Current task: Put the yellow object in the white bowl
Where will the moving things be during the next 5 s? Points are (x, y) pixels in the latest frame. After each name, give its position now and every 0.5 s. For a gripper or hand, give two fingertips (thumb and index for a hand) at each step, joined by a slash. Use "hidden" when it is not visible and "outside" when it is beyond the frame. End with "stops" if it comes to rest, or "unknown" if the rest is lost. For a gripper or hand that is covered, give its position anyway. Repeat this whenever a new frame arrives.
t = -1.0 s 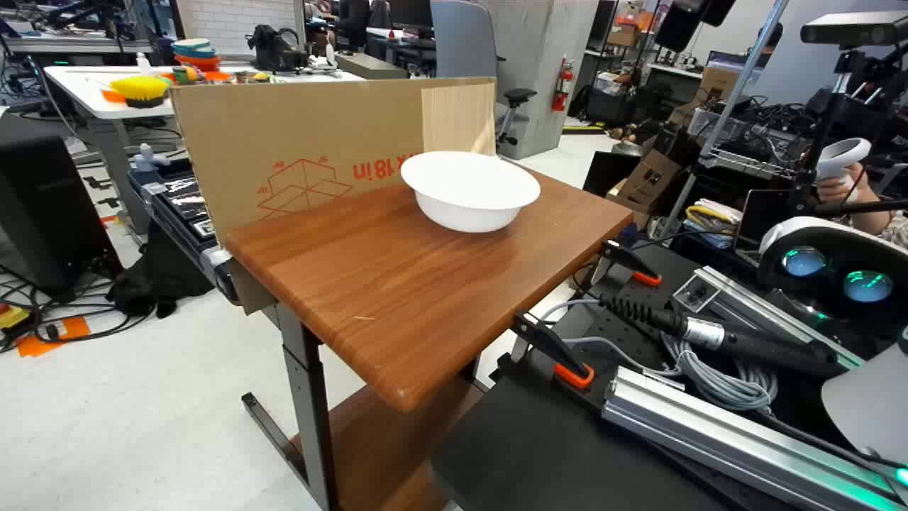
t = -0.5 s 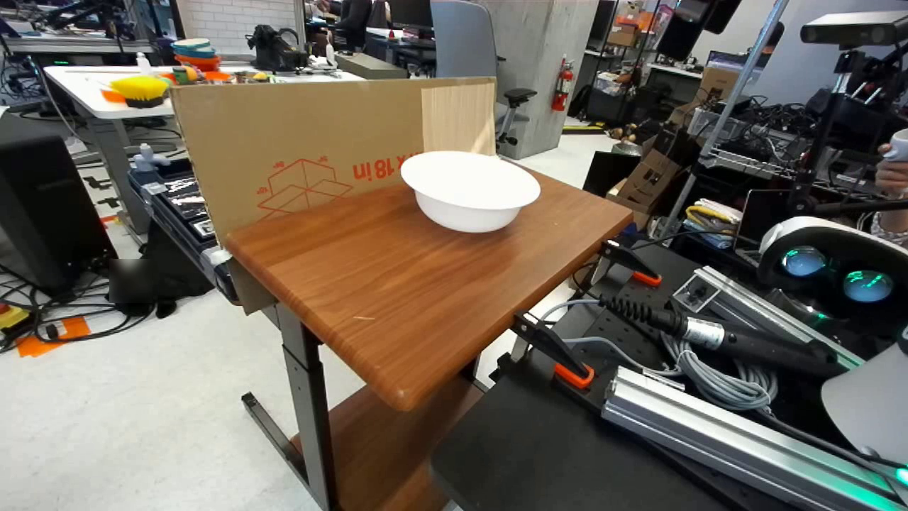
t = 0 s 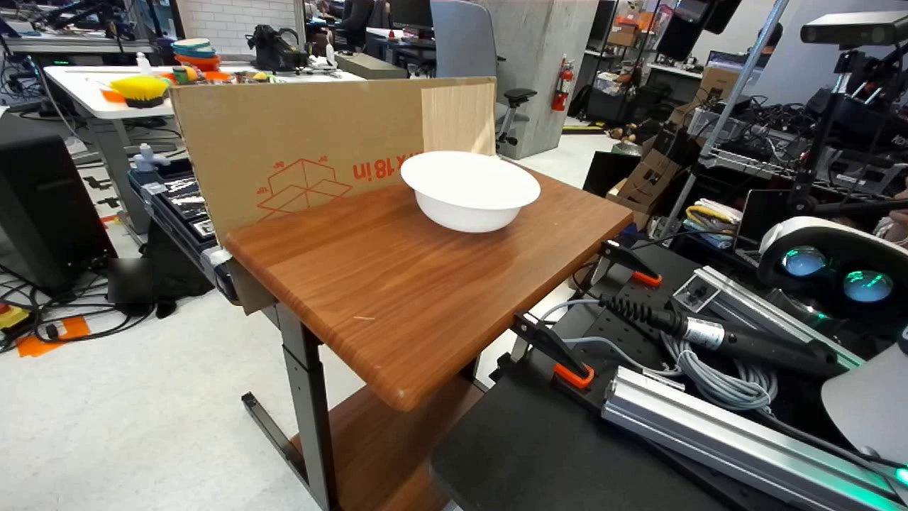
gripper: (708, 28)/(673, 54) (690, 1)/(651, 21) (629, 25)/(583, 26) (581, 86)/(534, 83) (532, 123)/(490, 124) (516, 135)/(479, 139) (517, 145)/(480, 150) (521, 172)/(486, 178) (525, 170)/(489, 175) (522, 176)/(495, 179) (515, 180)/(504, 180)

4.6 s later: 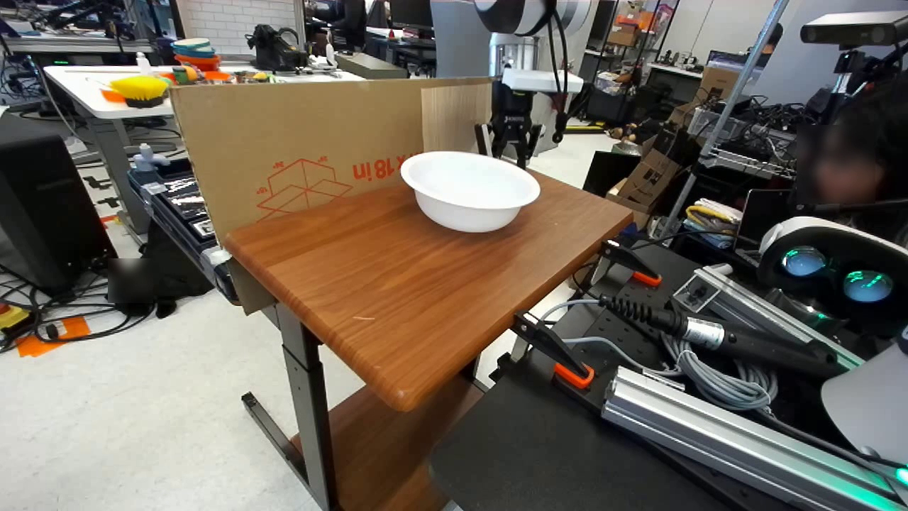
yellow oblong object: hidden hidden hidden (437, 95) (460, 148) (491, 151) (517, 141) (499, 152) (473, 167) (471, 185) (467, 206)
operator's hand: outside outside outside outside outside outside (743, 267)/(725, 270) outside outside outside (756, 248)/(739, 247)
gripper: (520, 177)/(497, 179) (514, 178)/(503, 179) (481, 118)/(469, 118) (458, 111)/(445, 111) (489, 163)/(475, 167) (518, 164)/(504, 167) (542, 151)/(529, 152) (509, 156)/(496, 157) (482, 176)/(469, 177) (480, 188)/(464, 191) (487, 173)/(445, 179)

